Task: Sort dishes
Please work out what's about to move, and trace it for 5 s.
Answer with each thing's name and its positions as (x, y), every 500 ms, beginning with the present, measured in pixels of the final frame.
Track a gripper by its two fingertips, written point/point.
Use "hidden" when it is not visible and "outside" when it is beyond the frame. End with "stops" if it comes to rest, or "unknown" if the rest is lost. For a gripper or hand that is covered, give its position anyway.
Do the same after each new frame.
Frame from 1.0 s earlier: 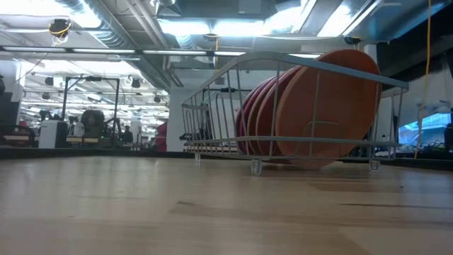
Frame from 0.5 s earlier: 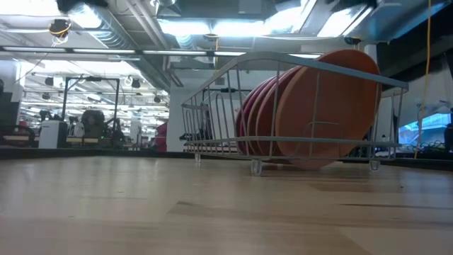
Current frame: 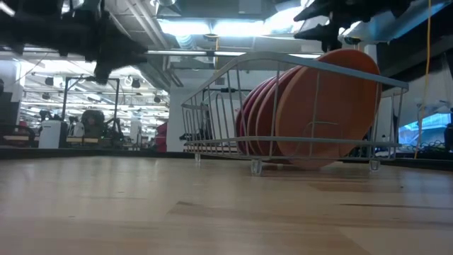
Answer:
robot's left gripper: (147, 60)/(148, 52) (139, 91)/(140, 83) (137, 97)/(138, 91) (130, 99)/(130, 94) (124, 78)/(123, 71) stops
robot's right gripper: (293, 20)/(293, 36) (284, 39)/(288, 52) (277, 40)/(281, 56) outside/(299, 14) (328, 5)/(321, 23) (336, 31)/(329, 48) (378, 2)/(359, 22) outside (402, 28)/(380, 48) stops

